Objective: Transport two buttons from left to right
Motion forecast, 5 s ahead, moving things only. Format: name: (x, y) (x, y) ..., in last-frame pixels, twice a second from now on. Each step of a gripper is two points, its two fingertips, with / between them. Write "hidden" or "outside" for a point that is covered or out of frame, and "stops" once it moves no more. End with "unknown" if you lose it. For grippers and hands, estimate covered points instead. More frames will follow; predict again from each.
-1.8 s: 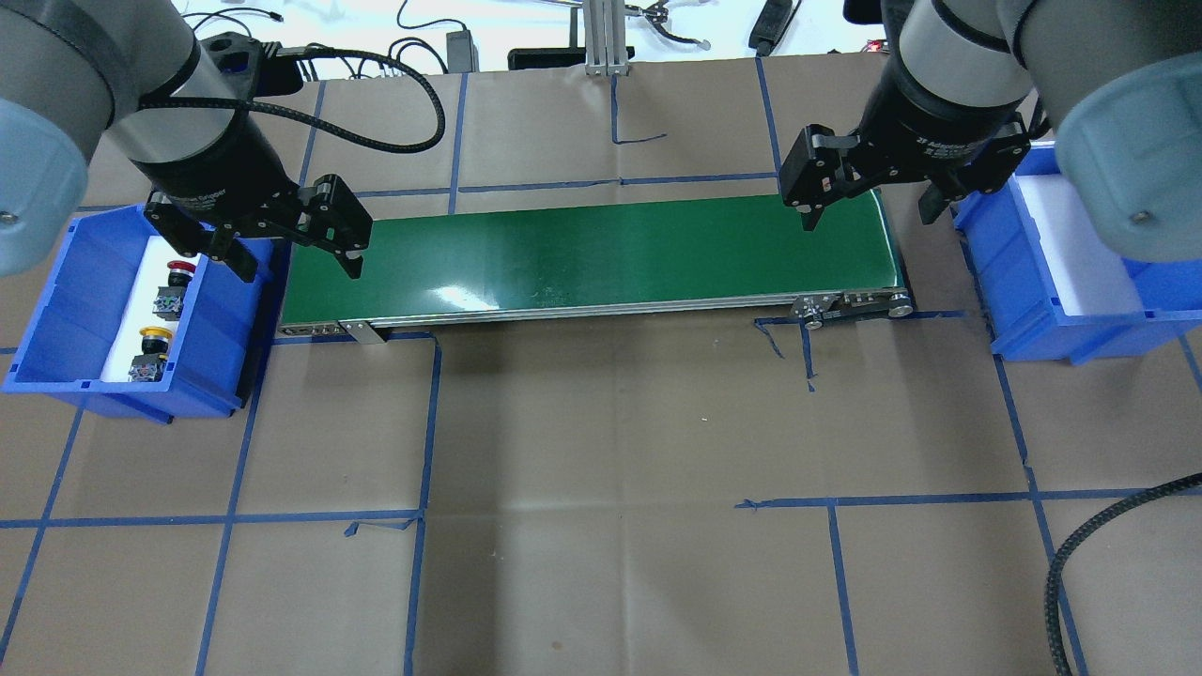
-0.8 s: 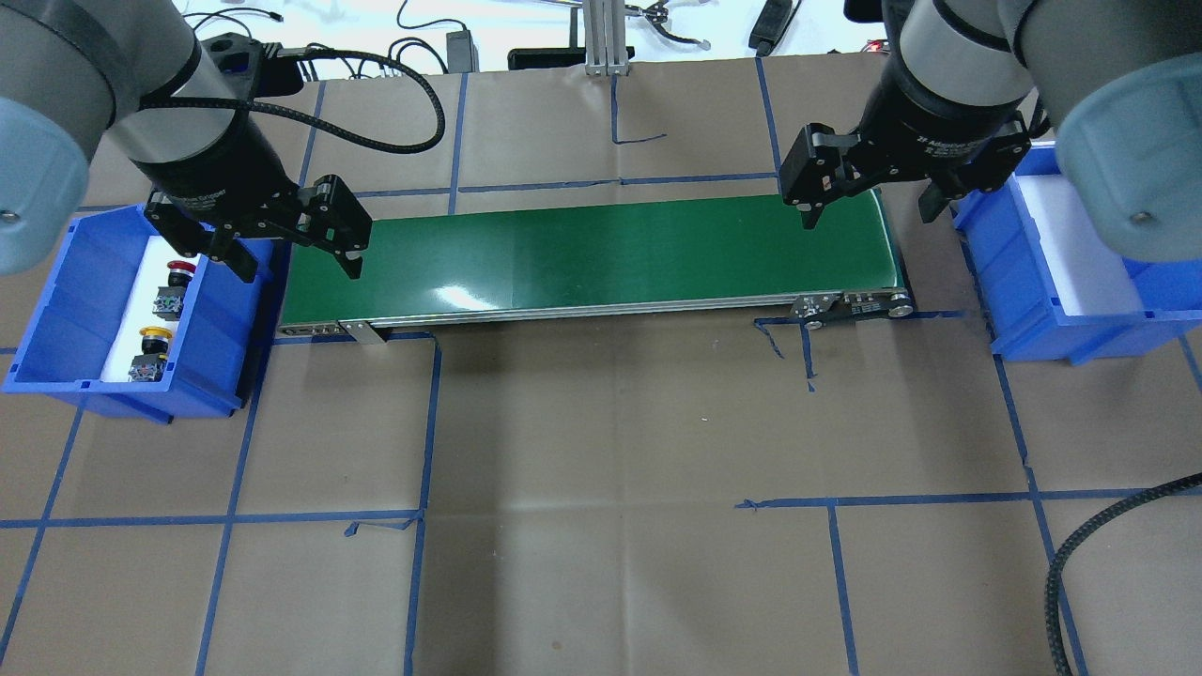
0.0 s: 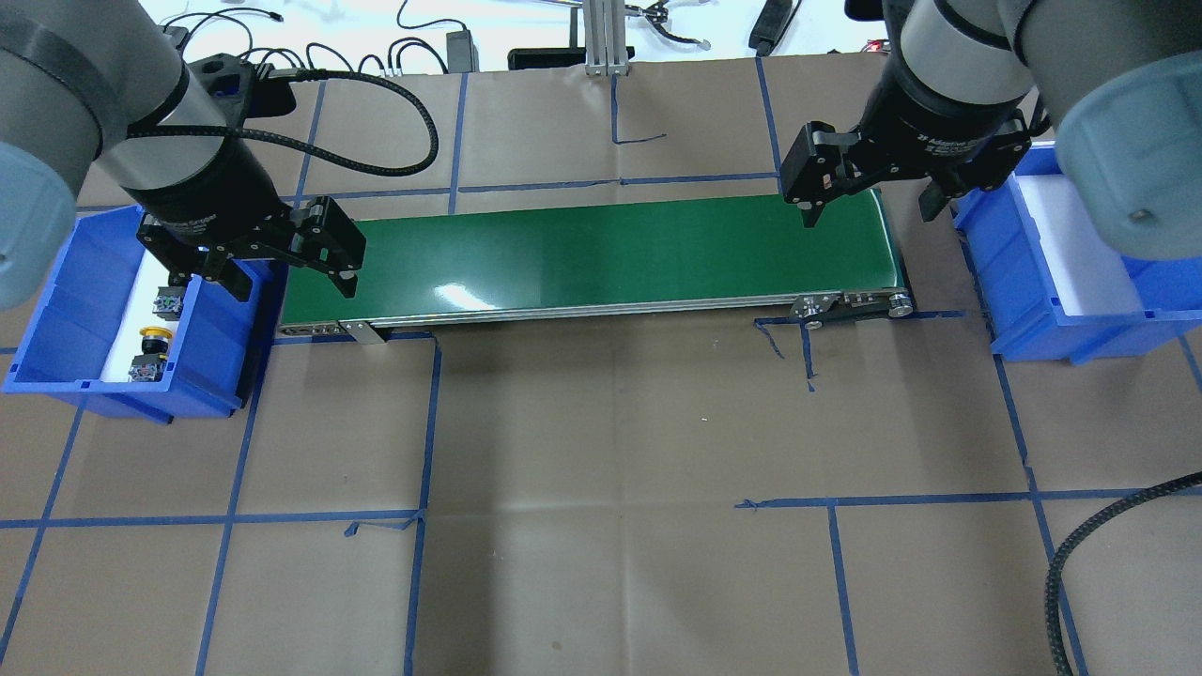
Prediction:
yellow-capped push button: (150, 355) (150, 355) (150, 355) (150, 355) (150, 355) (150, 355) (150, 355) (145, 351) (120, 332) (71, 284) (141, 241)
robot's left gripper: (256, 292)/(351, 287) (125, 294)/(211, 292) (15, 322)/(92, 318) (20, 309)/(94, 305) (70, 322)/(138, 319) (116, 351)/(180, 349) (129, 360)/(191, 358) (148, 360)/(178, 359) (117, 330)/(146, 329) (52, 282)/(83, 282) (128, 236)/(161, 238)

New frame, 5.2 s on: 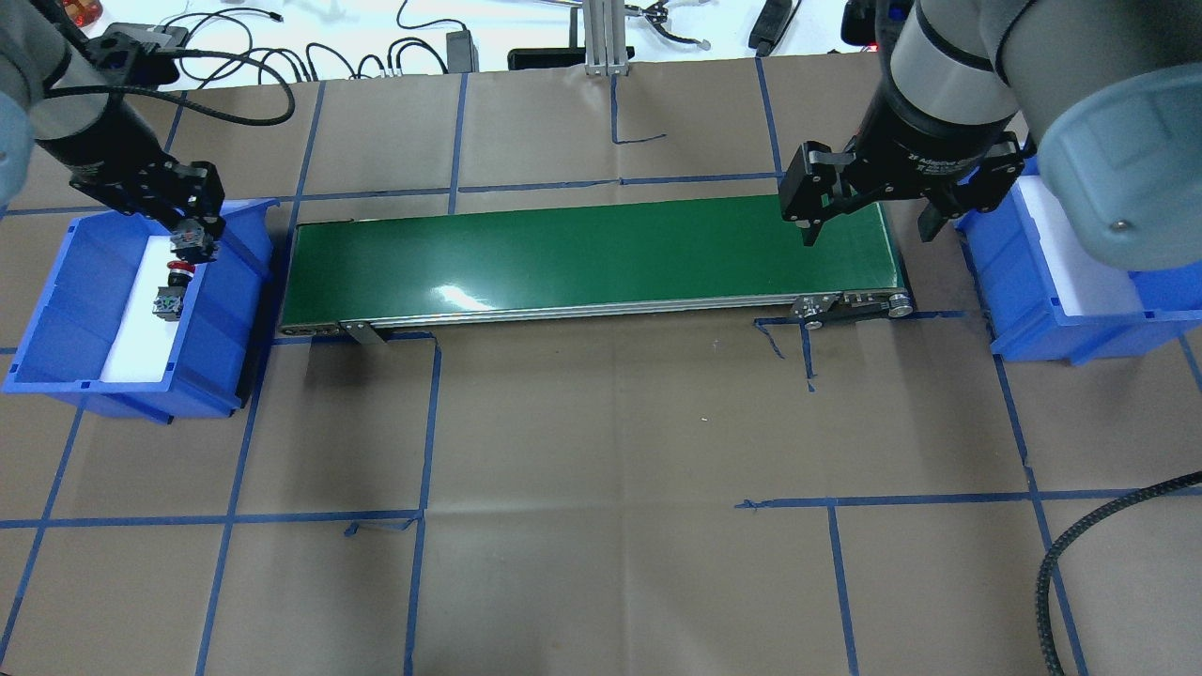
yellow-capped push button: (193, 227) (288, 236) (326, 246) (352, 259) (369, 276) (385, 276) (403, 274) (418, 272) (434, 271) (454, 270) (468, 269)
robot's left gripper: (187, 230)/(219, 231) (284, 235)/(317, 235) (330, 252)/(360, 252) (347, 263)/(376, 262) (346, 269)/(384, 268) (303, 215)/(372, 215) (251, 178)/(330, 177) (175, 180)/(255, 176) (78, 213)/(153, 214) (53, 241)/(122, 242) (63, 248)/(130, 250)

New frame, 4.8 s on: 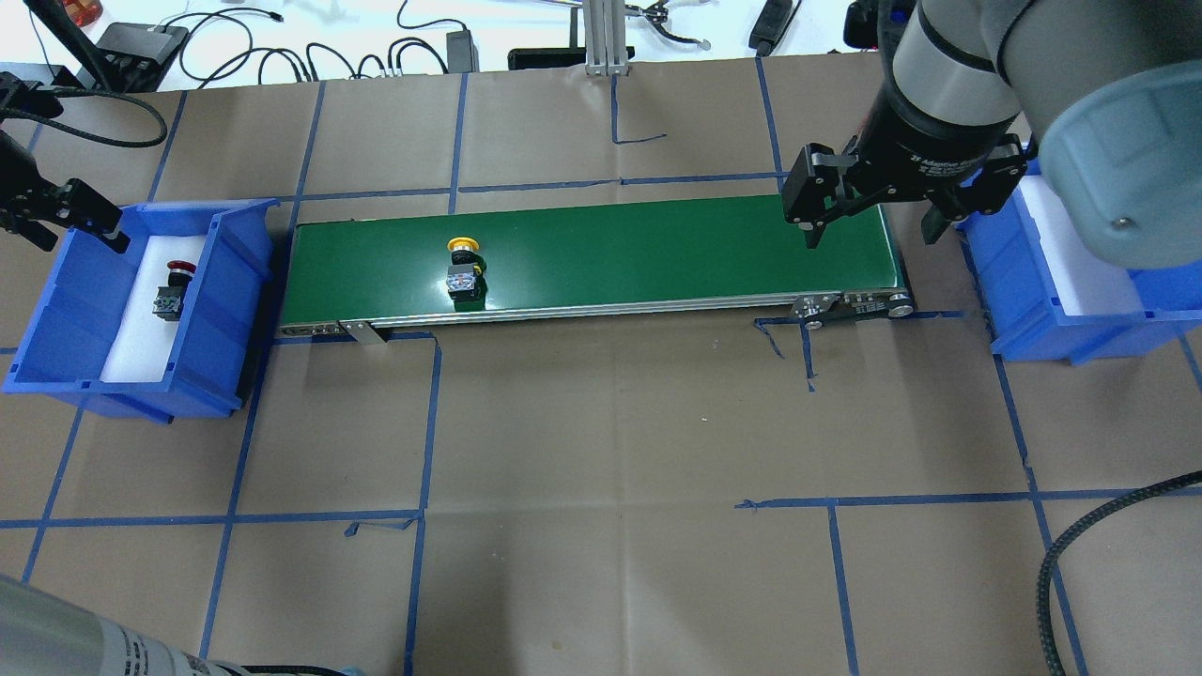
yellow-capped push button: (464, 269) (474, 269) (489, 267) (509, 267) (522, 265) (535, 264) (553, 263) (568, 262) (580, 261) (595, 260) (613, 259)
red-capped push button: (173, 289) (173, 289) (173, 289) (173, 289) (170, 289) (159, 281) (111, 246) (108, 216) (133, 195) (217, 199) (287, 219)
robot's left gripper: (58, 245)/(125, 247) (84, 262)/(149, 264) (123, 292)/(187, 292) (141, 297)/(202, 296) (149, 295)/(199, 294) (153, 286)/(181, 285) (97, 252)/(129, 252) (44, 218)/(78, 217) (143, 198)/(179, 196) (240, 203)/(276, 200) (276, 226)/(311, 222)

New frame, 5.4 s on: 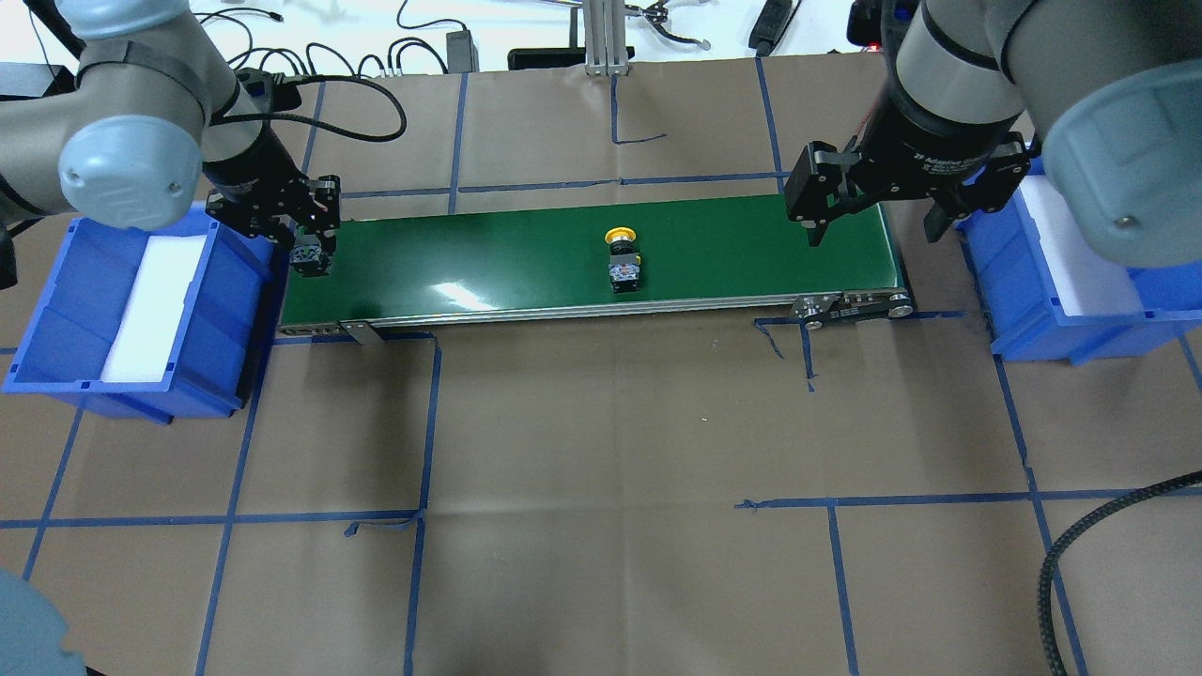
yellow-capped push button: (624, 259) (629, 259) (650, 257) (664, 256) (678, 255) (686, 255) (707, 253) (717, 253) (734, 252) (751, 252) (766, 251)
red-capped push button: (310, 242) (321, 250) (346, 263) (356, 266) (366, 269) (374, 270) (395, 269) (403, 269) (420, 266) (438, 265) (453, 264)
robot's left gripper: (299, 248)/(332, 243) (321, 268)/(352, 264) (335, 270)/(365, 265) (339, 269)/(369, 265) (312, 255)/(378, 246) (286, 223)/(360, 213) (273, 228)/(354, 212) (268, 257)/(360, 241) (294, 267)/(386, 255) (284, 266)/(377, 255) (270, 254)/(364, 248)
robot's right gripper: (818, 234)/(925, 231) (816, 232)/(923, 229) (803, 227)/(904, 226) (782, 193)/(873, 191) (771, 180)/(856, 178) (767, 185)/(849, 184) (758, 204)/(836, 203) (749, 206)/(824, 207) (745, 218)/(817, 219) (742, 230)/(813, 231) (742, 246)/(808, 247)

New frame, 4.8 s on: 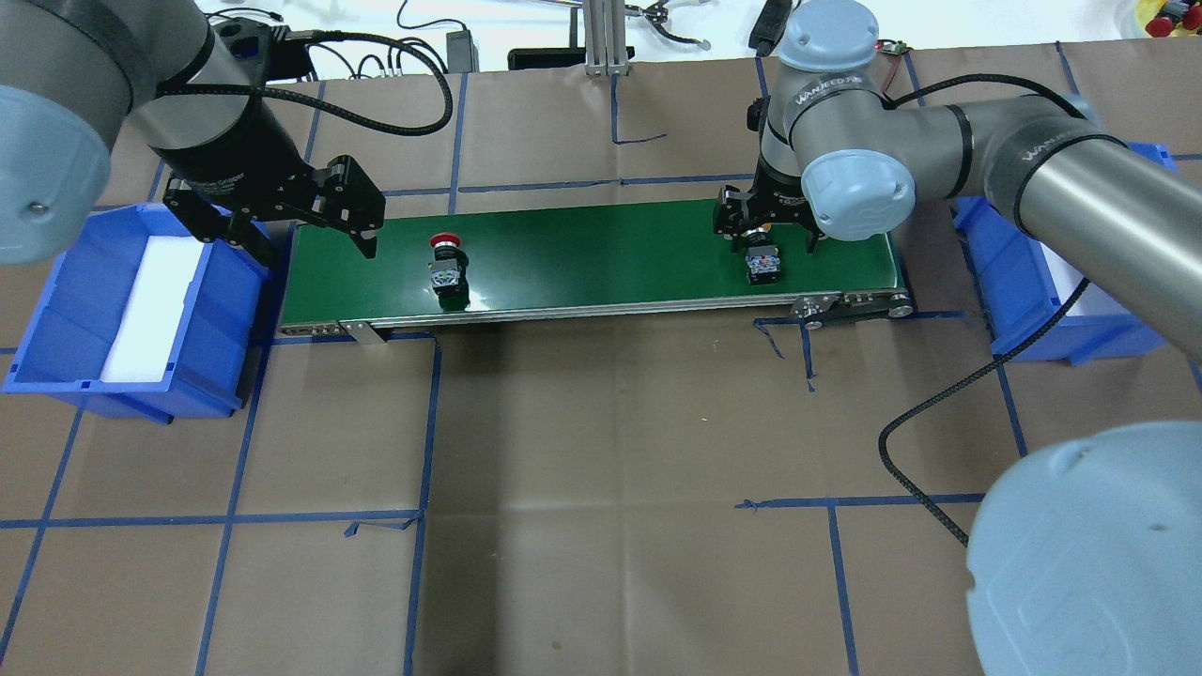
yellow-capped push button: (761, 252) (774, 250) (903, 212) (1049, 170) (1137, 162) (1103, 229) (1079, 274) (1076, 284) stops
red-capped push button: (447, 265) (462, 263) (477, 262) (493, 262) (508, 260) (524, 259) (540, 259) (554, 257) (570, 256) (586, 256) (602, 254)
robot's left gripper: (279, 259)/(372, 250) (266, 251)/(360, 246) (269, 251)/(362, 247) (263, 254)/(356, 247) (254, 250)/(347, 240) (260, 252)/(353, 242) stops
robot's right gripper: (740, 242)/(809, 243) (758, 249)/(795, 249) (799, 195)/(831, 194) (1001, 116)/(1037, 112) (1132, 159)/(1167, 156) (1084, 229)/(1117, 226) (1062, 279)/(1093, 277) (1056, 285)/(1101, 283) (1068, 251)/(1143, 247) (1100, 159)/(1187, 154) (1012, 98)/(1106, 87)

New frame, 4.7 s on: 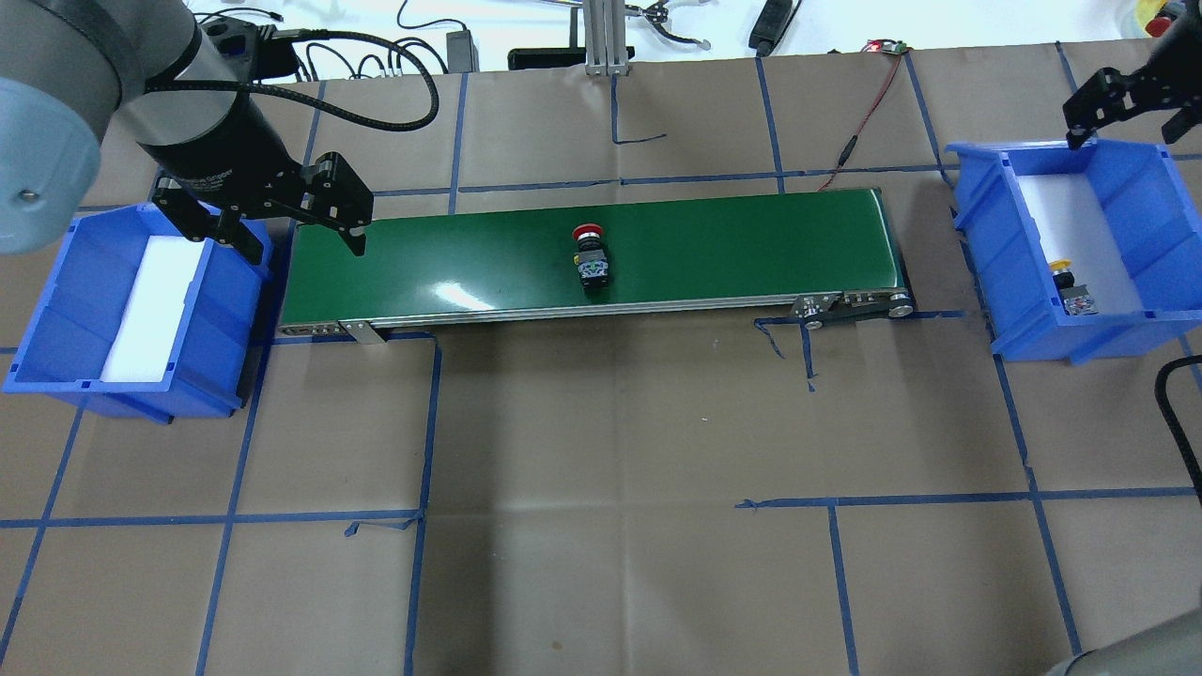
red-capped push button: (592, 255) (606, 254) (623, 253) (640, 252) (657, 252) (674, 251) (689, 250) (703, 249) (719, 248) (738, 247) (749, 246)
robot's right gripper: (1077, 135)/(1166, 129) (996, 89)/(1095, 74) (1016, 75)/(1129, 52) (1025, 68)/(1144, 47) (990, 90)/(1104, 83) (899, 131)/(999, 131) (859, 161)/(953, 159) (829, 182)/(914, 179) (800, 202)/(879, 200) (745, 212)/(819, 210) (736, 233)/(805, 231)

